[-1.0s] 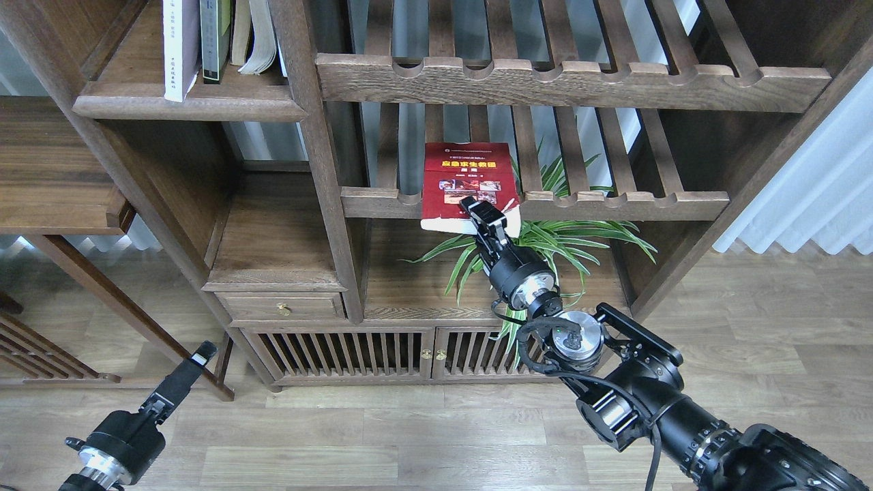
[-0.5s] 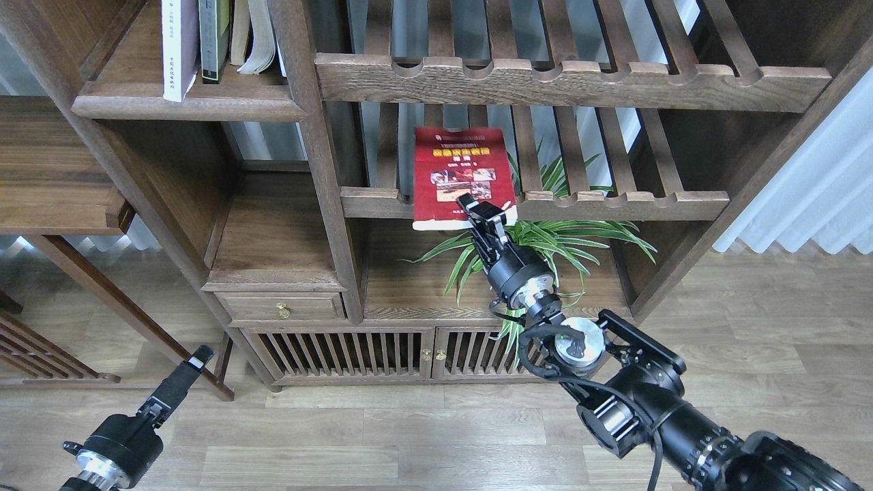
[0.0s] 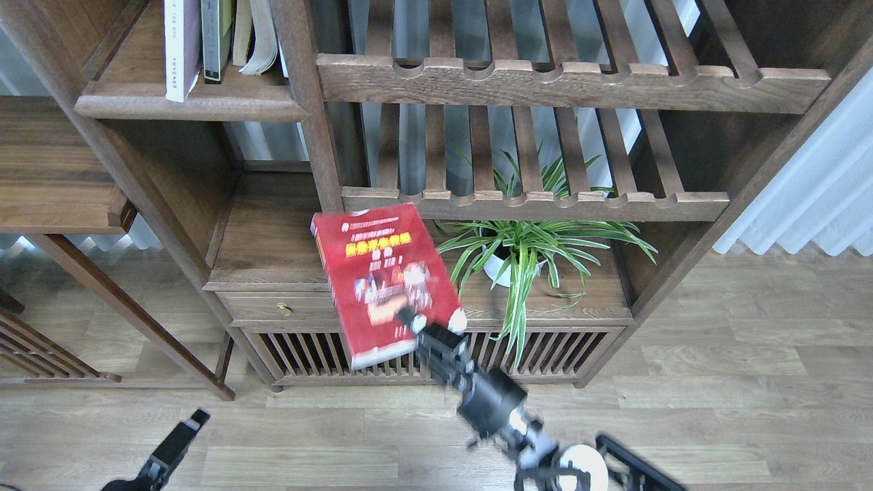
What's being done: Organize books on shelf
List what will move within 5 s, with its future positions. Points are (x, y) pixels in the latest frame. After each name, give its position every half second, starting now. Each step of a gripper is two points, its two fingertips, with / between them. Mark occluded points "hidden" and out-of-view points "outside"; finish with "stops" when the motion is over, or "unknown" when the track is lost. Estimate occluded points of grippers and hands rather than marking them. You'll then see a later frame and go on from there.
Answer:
red book: (387, 284) (363, 370) (359, 402) (361, 404) (367, 410) (338, 392) (231, 306) (103, 129) (55, 7) hidden hidden
robot's left gripper: (179, 410)/(227, 445) (211, 367)/(264, 401) (256, 378)/(304, 415) (323, 377)/(353, 403) (362, 397)/(367, 402) (337, 375)/(339, 377) (223, 282)/(226, 284) (69, 56)/(74, 61) outside outside outside
robot's right gripper: (392, 332)/(390, 334) (382, 398)/(379, 401) (376, 427)/(374, 430) (377, 427)/(375, 430) (377, 427)/(375, 431) (399, 402)/(364, 461) (403, 397)/(369, 455) (409, 403)/(376, 460) stops

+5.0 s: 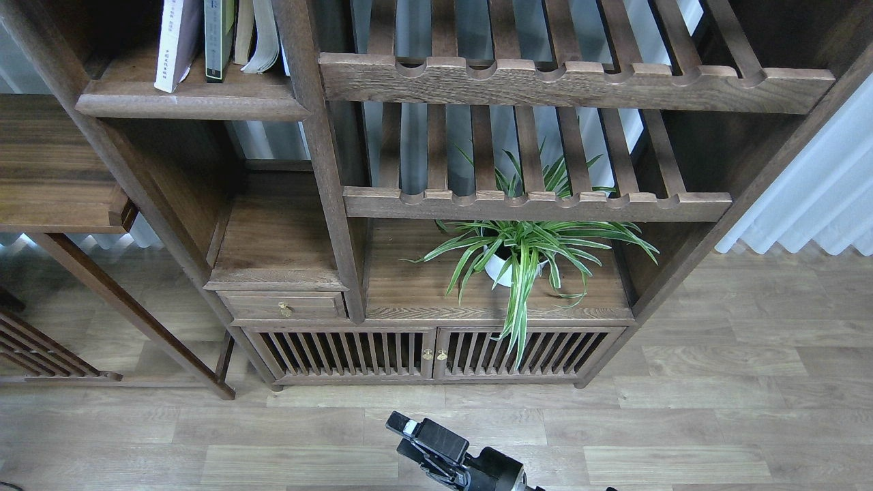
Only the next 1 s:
red book: hidden (158, 15) (125, 42)
white book: (179, 41) (187, 43) (162, 52)
robot's right gripper: (409, 402)/(375, 459) (465, 258)/(416, 297) (466, 234)/(415, 273)

